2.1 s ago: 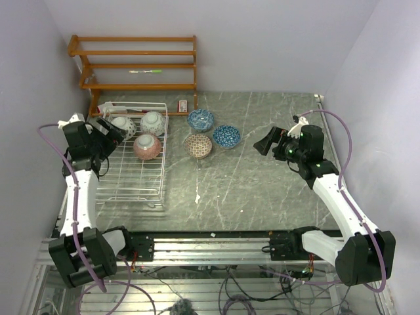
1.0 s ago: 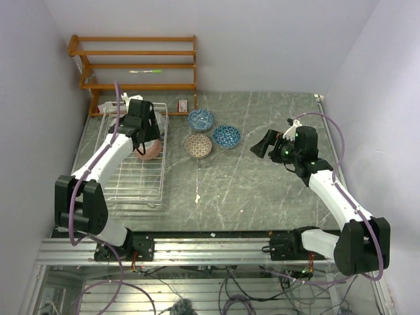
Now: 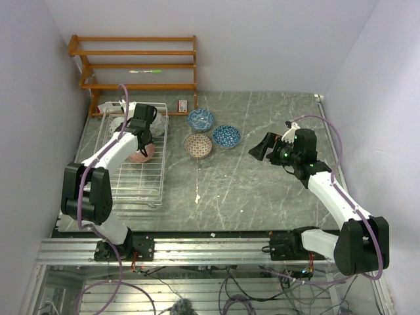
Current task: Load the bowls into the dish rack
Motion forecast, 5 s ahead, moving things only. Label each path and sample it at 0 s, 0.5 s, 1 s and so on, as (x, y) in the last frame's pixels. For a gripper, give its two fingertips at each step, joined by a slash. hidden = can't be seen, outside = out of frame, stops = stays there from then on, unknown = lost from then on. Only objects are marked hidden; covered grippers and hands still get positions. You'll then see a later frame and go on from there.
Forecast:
pink patterned bowl: (140, 150) (122, 161) (119, 174) (117, 176) (116, 178) (116, 180) (120, 181) (124, 182) (119, 185) (114, 187) hidden
robot's left gripper: (131, 144)/(143, 140) (112, 156)/(122, 150) (107, 171)/(118, 163) (103, 181)/(113, 172) (102, 182)/(111, 172) (104, 183)/(114, 170) (105, 184)/(121, 165) (134, 162)/(155, 151) (137, 165)/(157, 153) (127, 177)/(145, 164) (120, 177)/(138, 163)
robot's right gripper: (250, 151)/(266, 155) (249, 152)/(265, 156) (247, 154)/(263, 157) (246, 156)/(261, 158) (246, 160)/(261, 161) (247, 160)/(263, 163) (249, 159)/(265, 162) (249, 159)/(266, 163) (248, 160)/(265, 163) stops

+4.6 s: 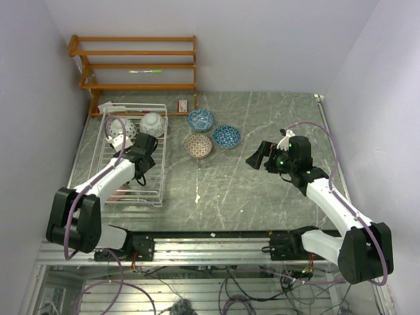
brown lattice bowl: (198, 146) (198, 146) (198, 146) (198, 146) (197, 146) (184, 139) (164, 129) (158, 138) (152, 146) (147, 145) (145, 146)
robot's left gripper: (124, 179)/(143, 166) (120, 175)/(139, 161) (163, 134)/(188, 131) (196, 147)/(213, 155) (206, 151)/(208, 153) (215, 146)/(216, 146) (169, 121)/(171, 121) (153, 131)/(153, 130) (153, 137)/(154, 136) (147, 135)/(148, 134) (142, 138)/(143, 136)
robot's right gripper: (247, 161)/(264, 164) (247, 163)/(264, 166) (247, 157)/(265, 161) (251, 148)/(269, 152) (253, 148)/(271, 153) (254, 148)/(272, 153) (253, 148)/(271, 153) (252, 148)/(269, 153) (251, 149)/(268, 154) stops

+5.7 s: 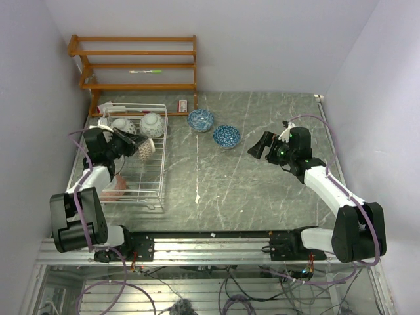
brown lattice bowl: (146, 149) (154, 144) (153, 141) (151, 141) (149, 141) (147, 140) (146, 140) (141, 143) (133, 150) stops
robot's left gripper: (147, 139)/(147, 138) (155, 134)/(155, 133) (152, 136)/(152, 135) (149, 136)/(149, 134) (147, 137)/(148, 133) (141, 139)/(144, 132) (139, 143)/(144, 135) (138, 156)/(144, 147) (134, 166)/(144, 154) (119, 163)/(136, 148) (120, 138)/(142, 129)

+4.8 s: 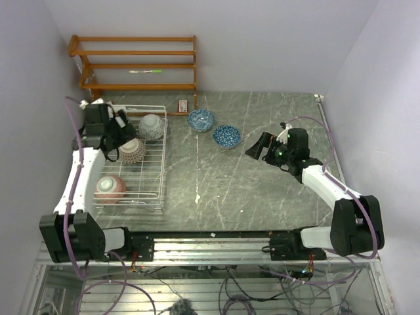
brown lattice bowl: (132, 151) (132, 151) (131, 151) (126, 152) (117, 154) stops
robot's left gripper: (116, 145)/(136, 133) (115, 141)/(138, 135) (115, 146)/(137, 141) (109, 149)/(131, 144) (93, 150)/(116, 145) (97, 143)/(120, 136) (140, 141)/(161, 137) (191, 122)/(212, 127) (208, 116)/(225, 122) (206, 119)/(219, 123) (204, 124)/(213, 126)
robot's right gripper: (246, 152)/(262, 157) (245, 154)/(261, 159) (244, 155)/(260, 161) (244, 156)/(259, 162) (244, 155)/(259, 160) (244, 155)/(259, 161) (245, 156)/(260, 161) (250, 152)/(266, 159) (259, 144)/(277, 151) (257, 149)/(274, 157) (257, 151)/(274, 159)

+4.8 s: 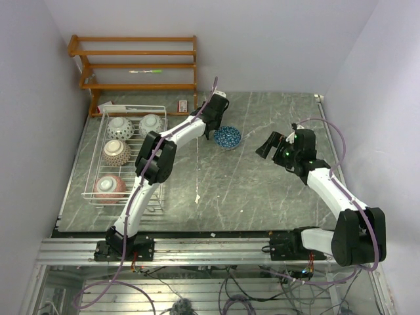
light blue bowl with dotted white exterior: hidden (195, 121) (181, 123) (163, 127) (156, 140) (152, 143) (148, 146) (146, 147) (143, 149) (143, 150) (148, 152)
robot's left gripper: (205, 121)/(215, 124) (202, 129)/(205, 130) (202, 123)/(204, 124) (166, 127)/(167, 126) (155, 133)/(155, 132) (151, 135)/(151, 134) (144, 139)/(144, 137) (142, 145)/(143, 141) (145, 152)/(146, 148) (143, 170)/(146, 163) (137, 172)/(143, 160)

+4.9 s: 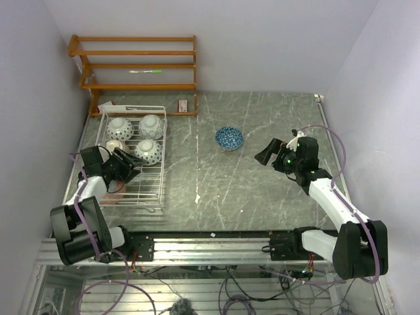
dark blue bowl with red-patterned exterior: (229, 138) (229, 138) (229, 138) hidden hidden hidden hidden hidden (170, 143) (151, 159) (151, 170)
robot's left gripper: (139, 172)/(144, 161) (116, 145)/(130, 131) (172, 132)/(194, 130) (219, 124)/(238, 134) (236, 135)/(247, 146) (236, 143)/(243, 152) (235, 148)/(236, 149) (220, 149)/(221, 149) (170, 132)/(171, 131) (151, 149)/(151, 148) (150, 159)/(150, 158)
robot's right gripper: (256, 156)/(272, 162) (256, 154)/(272, 161) (259, 139)/(276, 146) (266, 131)/(283, 139) (274, 130)/(292, 140) (273, 131)/(290, 141) (272, 133)/(289, 143) (271, 137)/(288, 147) (268, 141)/(284, 150) (266, 144)/(281, 152) (265, 146)/(280, 154)

